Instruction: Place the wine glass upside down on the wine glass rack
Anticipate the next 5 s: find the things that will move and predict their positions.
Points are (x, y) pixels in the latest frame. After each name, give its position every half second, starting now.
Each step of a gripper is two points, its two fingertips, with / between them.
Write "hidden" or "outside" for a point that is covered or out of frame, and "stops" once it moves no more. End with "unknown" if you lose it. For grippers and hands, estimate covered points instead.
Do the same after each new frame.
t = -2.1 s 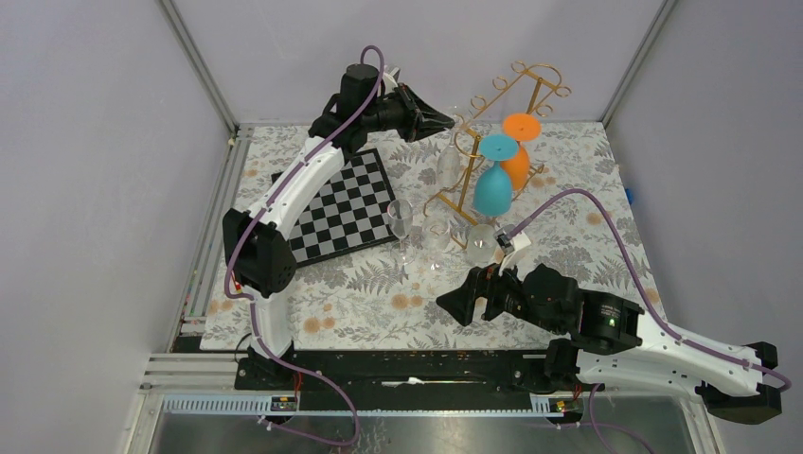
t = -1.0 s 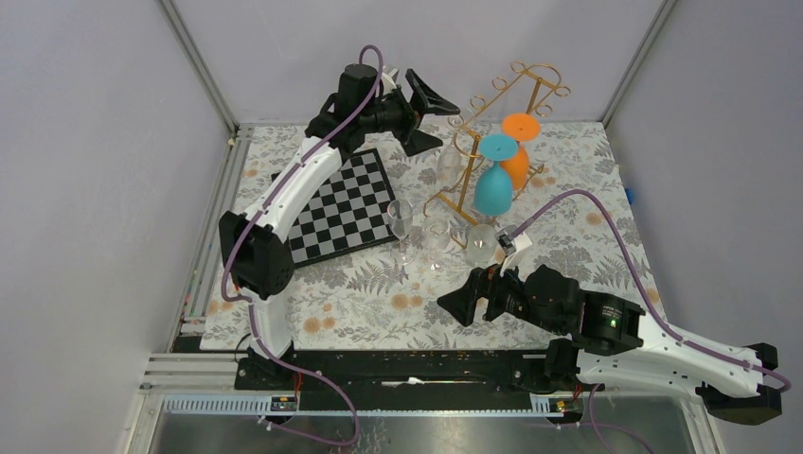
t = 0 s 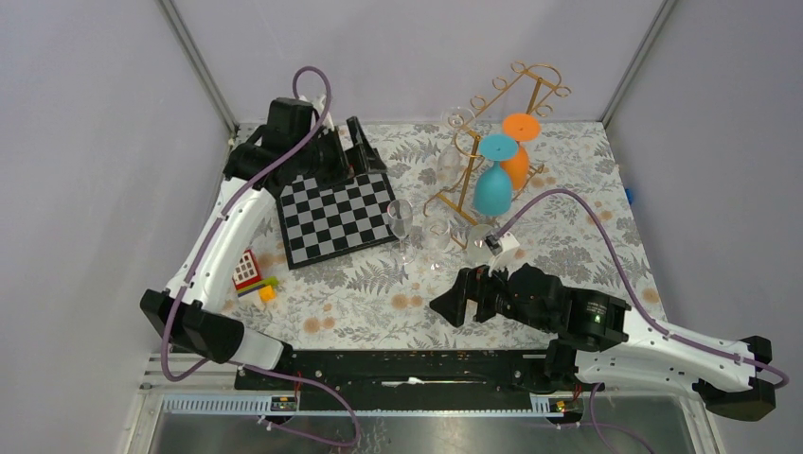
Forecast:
clear champagne flute: (400, 229) (400, 229) (400, 229) (400, 229) (401, 229) (401, 229) (389, 227) (373, 219) (372, 227) (380, 236) (384, 245)
robot's left gripper: (354, 180)/(385, 168) (348, 217)/(378, 207) (371, 215)/(395, 205) (380, 216)/(396, 213) (388, 218)/(396, 217) (385, 220)/(388, 220) (374, 219)/(376, 219) (350, 208)/(352, 208) (345, 224)/(348, 223) (357, 237)/(359, 236) (357, 245)/(359, 244)
robot's right gripper: (431, 302)/(458, 290) (430, 305)/(458, 299) (426, 314)/(455, 307) (424, 319)/(453, 311) (424, 320)/(452, 310) (423, 319)/(451, 308) (423, 318)/(452, 306) (419, 314)/(448, 300) (427, 300)/(455, 290) (430, 281)/(453, 279) (431, 273)/(445, 274)

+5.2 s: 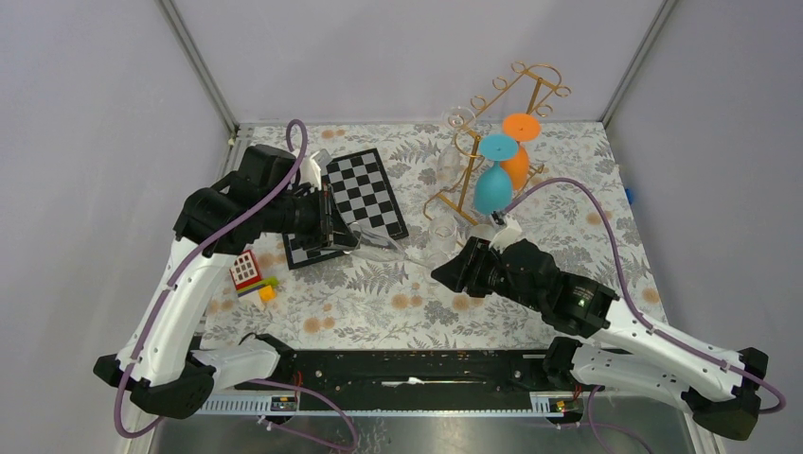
clear champagne flute: (385, 247) (386, 247) (389, 246) (396, 248) (407, 265) (422, 301) (429, 314) (416, 294) (409, 278) (402, 262) (399, 258)
robot's left gripper: (357, 246)/(359, 245) (359, 248)/(361, 248) (354, 250)/(364, 247) (337, 252)/(364, 247) (316, 242)/(351, 235) (301, 228)/(336, 226) (318, 242)/(349, 232) (362, 259)/(379, 236) (380, 257)/(392, 235) (398, 248)/(406, 235) (409, 239)/(411, 237)
robot's right gripper: (432, 272)/(444, 273) (436, 270)/(439, 270) (443, 262)/(443, 262) (456, 257)/(456, 257) (472, 250)/(472, 250) (471, 260)/(471, 260) (453, 264)/(453, 264) (437, 250)/(437, 250) (420, 238)/(420, 238) stops

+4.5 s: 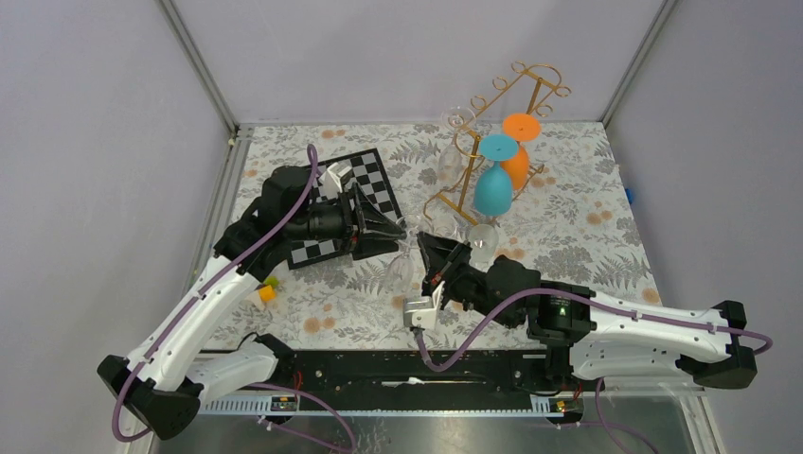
clear champagne flute: (401, 261) (399, 258) (397, 254) (386, 247) (370, 239) (370, 229) (376, 209) (392, 173) (412, 131) (426, 101) (434, 91)
robot's left gripper: (399, 247)/(406, 234) (410, 239)/(410, 238) (407, 243)/(408, 242) (389, 236)/(389, 236) (372, 232)/(373, 232) (374, 230)/(375, 230) (381, 208)/(382, 208) (392, 155)/(393, 154) (417, 110)/(418, 109) (426, 82)/(427, 81) (433, 72)/(434, 71)
robot's right gripper: (417, 235)/(417, 235) (414, 237)/(414, 237) (415, 249)/(413, 227) (424, 271)/(433, 230) (426, 291)/(446, 250) (435, 286)/(459, 256) (439, 286)/(462, 266) (435, 284)/(454, 272) (432, 273)/(444, 270) (440, 274)/(450, 277) (442, 275)/(454, 279)

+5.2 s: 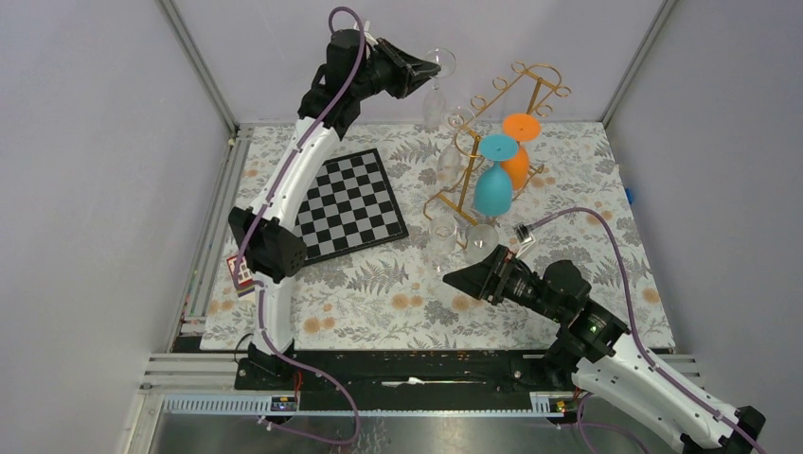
clear champagne flute: (437, 90) (453, 96) (461, 100) (464, 105) (466, 107) (468, 110) (469, 113) (469, 115) stops
robot's left gripper: (437, 68)/(438, 67) (460, 77)/(460, 76) (464, 80)/(465, 79) (469, 85)/(469, 84) (472, 88)/(473, 87) (474, 90)/(474, 89) (478, 93)/(479, 92) (476, 98)/(476, 97) (475, 100)/(477, 97) stops

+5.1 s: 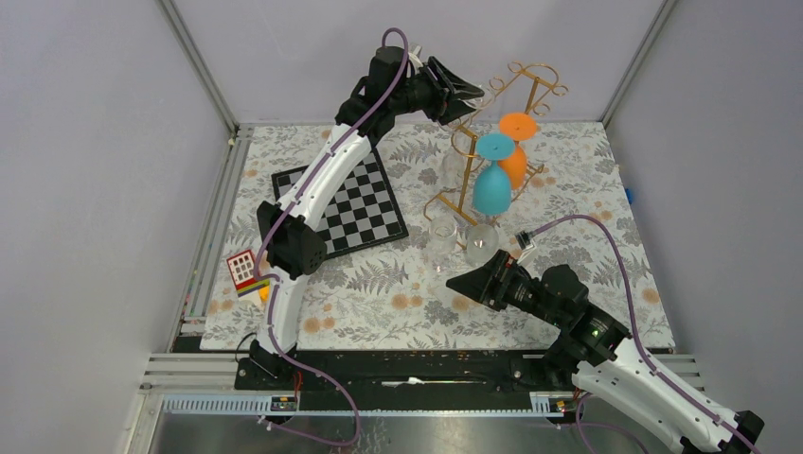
robot's right gripper: (447, 281)/(460, 288) (448, 280)/(461, 286) (449, 282)/(462, 288) (456, 266)/(473, 266) (472, 204)/(496, 191) (466, 142)/(487, 145) (515, 77)/(518, 100) (512, 72)/(513, 88) (506, 85)/(506, 85) (496, 101)/(496, 101) (488, 104)/(488, 104)

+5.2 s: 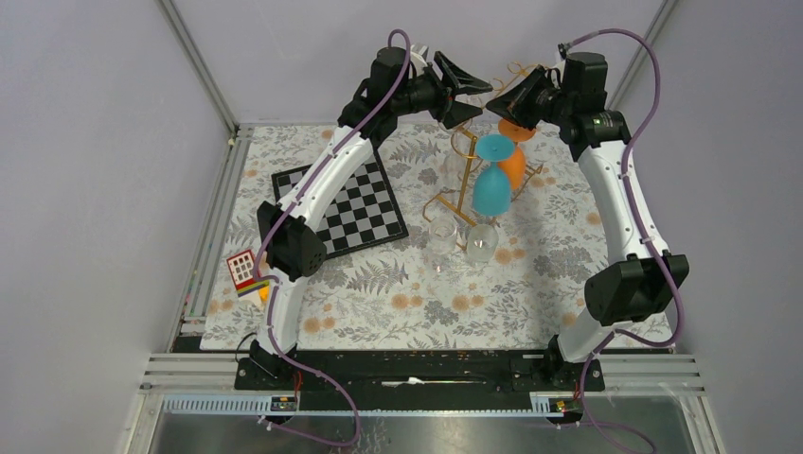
robot's left gripper: (482, 109)/(490, 87) (484, 112)/(493, 89) (483, 85)/(489, 53) (414, 89)/(426, 66) (355, 208)/(384, 196) (372, 260)/(399, 243) (409, 255)/(432, 239) (421, 236)/(442, 226) (423, 238)/(437, 233) (420, 238)/(431, 236) (426, 237)/(431, 237)
robot's right gripper: (488, 105)/(488, 105) (488, 108)/(488, 108) (507, 105)/(508, 106) (529, 156)/(533, 158) (518, 192)/(527, 198) (505, 227)/(528, 240) (487, 249)/(509, 262) (495, 241)/(520, 257) (510, 218)/(533, 239) (522, 215)/(542, 237) (522, 209)/(538, 228)

